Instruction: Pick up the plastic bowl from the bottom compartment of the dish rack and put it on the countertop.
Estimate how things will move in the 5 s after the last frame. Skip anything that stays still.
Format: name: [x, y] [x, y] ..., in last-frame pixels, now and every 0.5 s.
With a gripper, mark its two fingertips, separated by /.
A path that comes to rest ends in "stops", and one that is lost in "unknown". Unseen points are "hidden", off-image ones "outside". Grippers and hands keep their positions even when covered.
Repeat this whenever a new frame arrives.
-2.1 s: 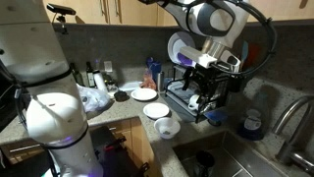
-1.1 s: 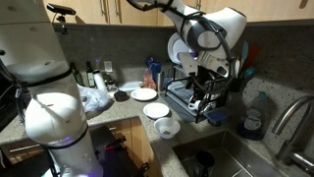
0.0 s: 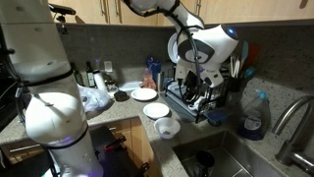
gripper: [185, 99]/[186, 86] [174, 98]/[180, 86] [165, 95]/[172, 84] [161, 95]/[168, 85] [162, 93]/[169, 83] [158, 92]/[164, 83] [170, 91]/[173, 80] [173, 94]/[176, 83] [170, 96]/[172, 86] [171, 94]/[173, 90] [172, 93]/[172, 91]

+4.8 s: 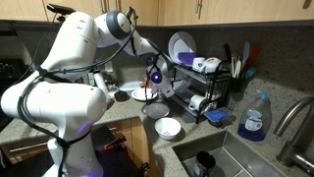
clear plastic bowl: [181, 87] [179, 86] [176, 88] [173, 89] [170, 89] [167, 88] [162, 87] [158, 87] [155, 88] [154, 92] [155, 98]
gripper: [171, 93]/[172, 91] [172, 92]/[172, 91] [166, 93]/[166, 92] [160, 98]/[160, 97] [156, 97]/[157, 96] [153, 92]/[154, 92] [147, 88]/[148, 87] [142, 87]/[143, 87] [140, 89]/[141, 89] [139, 92]/[140, 92] [143, 98]/[144, 97]

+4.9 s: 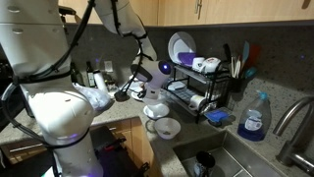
clear plastic bowl: [154, 97] [159, 101] [164, 100] [165, 101] [161, 100] [150, 95] [139, 93] [137, 94] [128, 95] [118, 100] [116, 107]
gripper: [142, 97]/[143, 97] [145, 100]/[146, 99] [150, 98]/[151, 98] [150, 99]/[151, 98] [147, 100]/[148, 99] [136, 94]/[137, 94] [127, 91]/[128, 90] [125, 92]/[126, 91] [117, 94]/[118, 94] [107, 98]/[108, 98] [106, 108]/[106, 107]

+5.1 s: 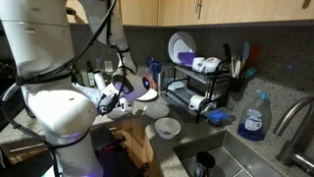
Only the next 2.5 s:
gripper: [105, 110]/[105, 109] [102, 114]/[103, 113] [104, 114]/[105, 113] [105, 114]/[106, 112] [104, 115]/[108, 107] [107, 110]/[112, 99]

